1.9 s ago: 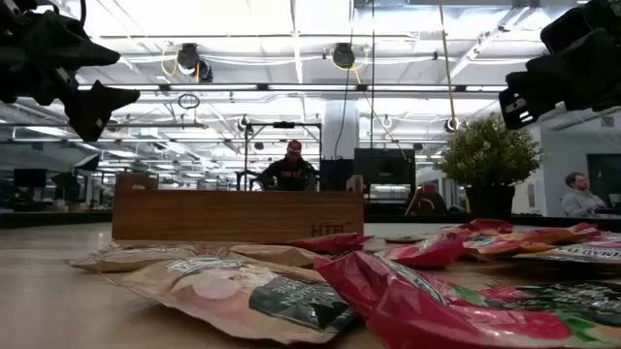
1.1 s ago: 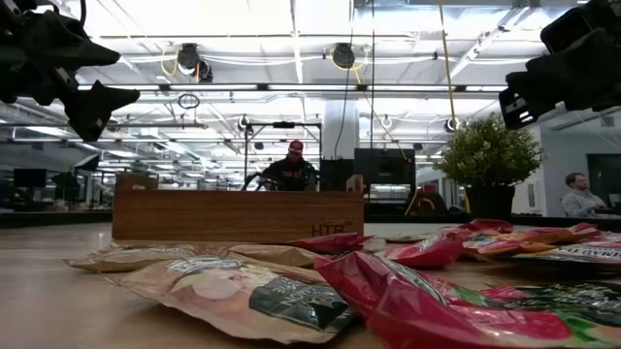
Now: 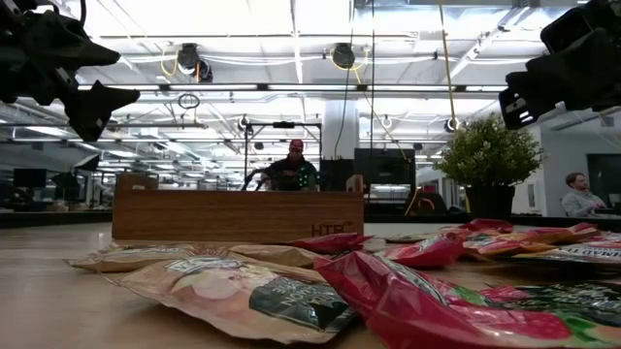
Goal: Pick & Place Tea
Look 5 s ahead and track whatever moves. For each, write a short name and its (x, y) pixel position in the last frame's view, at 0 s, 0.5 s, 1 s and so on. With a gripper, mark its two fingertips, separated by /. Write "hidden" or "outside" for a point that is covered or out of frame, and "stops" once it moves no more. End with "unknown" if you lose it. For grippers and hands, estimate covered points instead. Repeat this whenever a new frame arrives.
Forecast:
red strawberry tea packet: (485, 227) (485, 227) (485, 227) (485, 227) (485, 227) (485, 227) (485, 227) (485, 227) (485, 227) (484, 227) (444, 190)
robot's right gripper: (518, 83)/(503, 91) (518, 82)/(503, 91) (518, 83)/(503, 91) (518, 83)/(503, 91) (518, 83)/(503, 91) (516, 35)/(501, 47) (508, 30)/(495, 41) (475, 157)/(460, 160) (490, 224)/(470, 208) (485, 228)/(473, 218) (489, 233)/(486, 231)

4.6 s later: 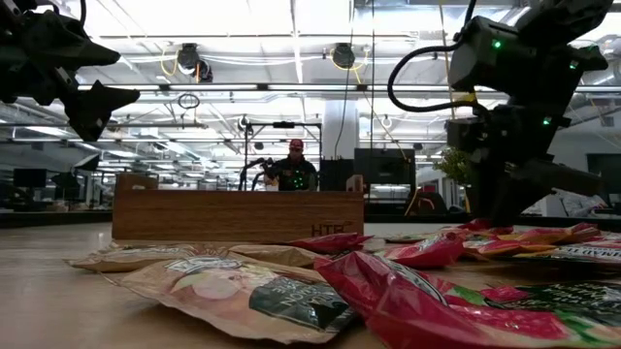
red strawberry tea packet: (484, 227) (434, 181) (383, 135) (333, 89) (318, 138) (303, 186) (302, 190) (301, 194) stops
robot's right gripper: (486, 229)/(475, 220) (487, 232)/(487, 232) (412, 156)/(412, 156) (338, 115)/(338, 115) (314, 179)/(314, 179) (318, 179)/(316, 174) (322, 142)/(321, 129) (334, 122)/(330, 121) (318, 183)/(312, 182) (318, 173)/(311, 176) (313, 179)/(311, 179)

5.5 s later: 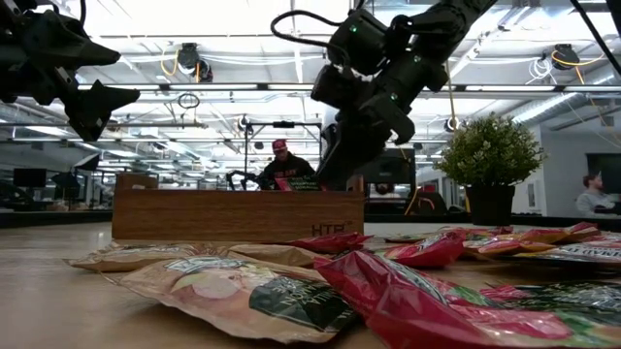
red strawberry tea packet: (302, 199) (304, 200) (306, 167) (314, 171) (316, 174) (321, 192) (321, 192) (320, 197) (317, 198) (314, 196) (314, 192)
wooden tea box: (239, 210) (242, 210) (242, 210) (242, 210) (242, 210) (242, 210) (242, 210) (245, 211) (250, 211) stops
robot's right gripper: (316, 186)/(314, 186) (314, 189)/(313, 189) (316, 152)/(316, 152) (333, 161)/(333, 161) (328, 161)/(328, 161) (324, 162)/(329, 157) (321, 149)/(320, 149) (331, 217)/(331, 217) (306, 196)/(306, 196) (324, 198)/(324, 198) (307, 206)/(307, 206)

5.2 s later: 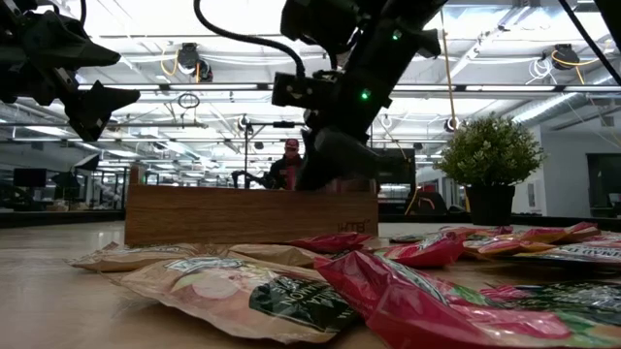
robot's right gripper: (296, 197)/(296, 197) (292, 175)/(292, 175) (258, 210)/(258, 210) (228, 176)/(228, 176) (201, 174)/(201, 174) (211, 193)/(211, 193) (290, 149)/(290, 148) (332, 181)/(331, 183) (328, 195)/(324, 197) (335, 195)/(330, 198) (341, 184)/(337, 188)

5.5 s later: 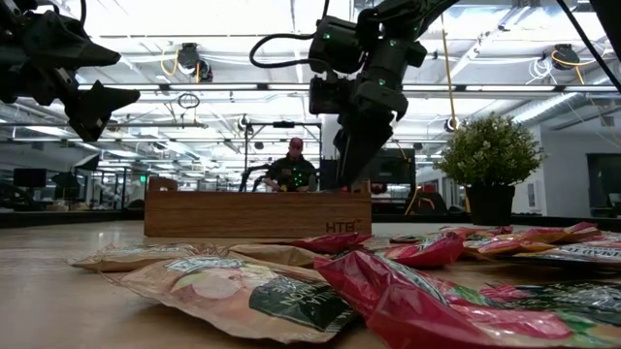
red strawberry tea packet: hidden hidden hidden hidden hidden hidden hidden (327, 206) (327, 196) (326, 186) (328, 184)
robot's right gripper: (343, 183)/(338, 188) (338, 180)/(334, 186) (343, 182)/(336, 188) (340, 188)/(335, 189) (336, 188)/(332, 189) (336, 193)/(331, 194) (344, 191)/(338, 196) (345, 189)/(338, 195) (339, 181)/(338, 182) (338, 171)/(338, 171) (341, 173)/(341, 173)

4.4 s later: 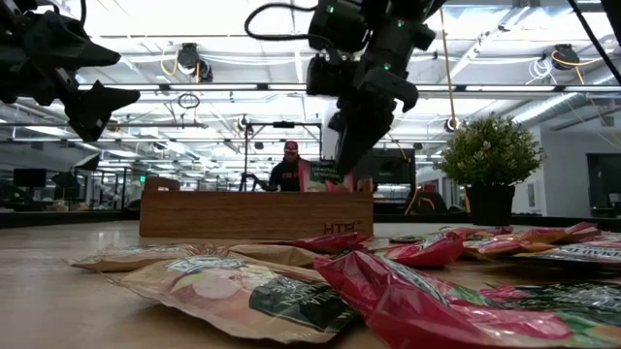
red tea packet: (569, 231) (569, 231) (569, 231) (569, 231) (569, 231) (569, 231) (568, 230) (562, 228) (537, 212) (463, 136) (414, 76)
robot's left gripper: (142, 95)/(123, 60) (142, 95)/(123, 60) (142, 95)/(123, 60) (142, 95)/(123, 60) (142, 95)/(123, 60) (142, 95)/(123, 60) (142, 95)/(123, 60) (142, 95)/(123, 60) (142, 95)/(123, 60) (142, 95)/(123, 60) (148, 46)/(128, 4)
robot's right gripper: (337, 175)/(337, 175) (340, 168)/(340, 168) (339, 174)/(339, 174) (335, 174)/(336, 172) (344, 144)/(346, 137) (508, 194)/(505, 191) (603, 226)/(585, 221) (587, 238)/(572, 230) (572, 238)/(571, 238) (454, 132)/(454, 132) (400, 107)/(400, 107)

